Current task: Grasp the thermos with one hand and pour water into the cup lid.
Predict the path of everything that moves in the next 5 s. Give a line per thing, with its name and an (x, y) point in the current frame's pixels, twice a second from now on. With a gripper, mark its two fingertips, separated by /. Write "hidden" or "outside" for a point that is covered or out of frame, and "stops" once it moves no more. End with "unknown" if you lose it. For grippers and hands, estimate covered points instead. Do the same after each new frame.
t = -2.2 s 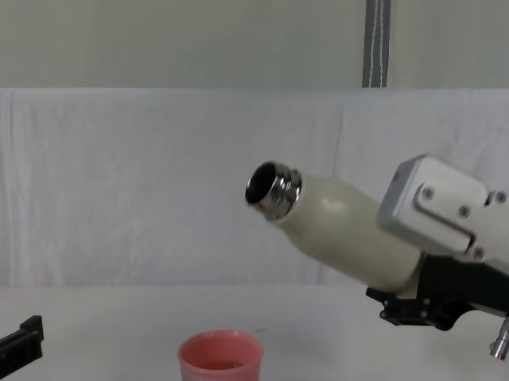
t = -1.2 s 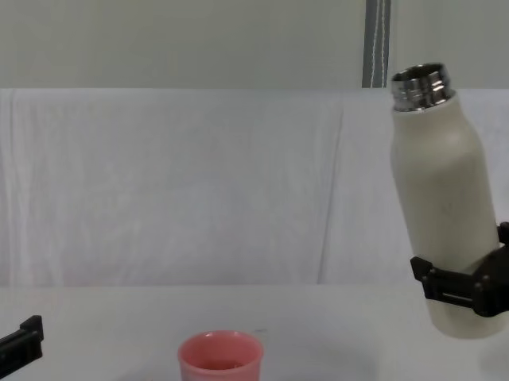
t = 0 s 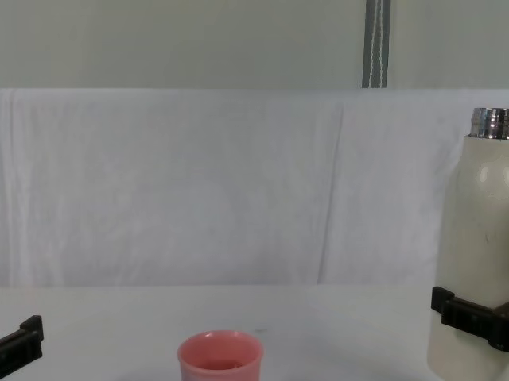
cream thermos with steel neck: (480, 251) (467, 250) (455, 250) (457, 260) (466, 276) (466, 282) (465, 286) (466, 289) (467, 292) stops
robot's right gripper: (433, 287)/(493, 281) (413, 269)/(472, 266) (399, 272)/(457, 268) (413, 293)/(470, 289) (417, 304)/(473, 301) (418, 307)/(475, 304) (418, 310)/(474, 306) (420, 312)/(476, 307) (420, 317)/(477, 312) stops

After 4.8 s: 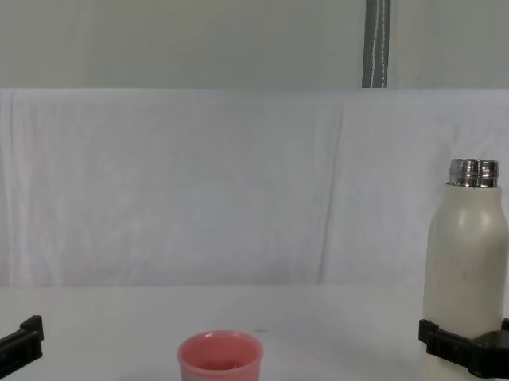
cream thermos with steel neck: (466, 295) (466, 295) (466, 296) (466, 296) (466, 296) (470, 296) (474, 297) (479, 299) stops
robot's right gripper: (419, 321)/(476, 316) (419, 321)/(476, 316) (418, 322)/(478, 316) (418, 321)/(478, 316) (418, 321)/(478, 316) (420, 322)/(480, 317) (432, 331)/(492, 325) (444, 354)/(504, 348) outside outside (507, 357)/outside

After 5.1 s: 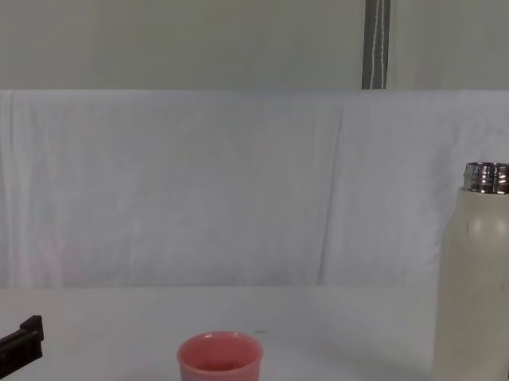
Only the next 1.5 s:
robot's right gripper: outside (503, 338)/outside stops

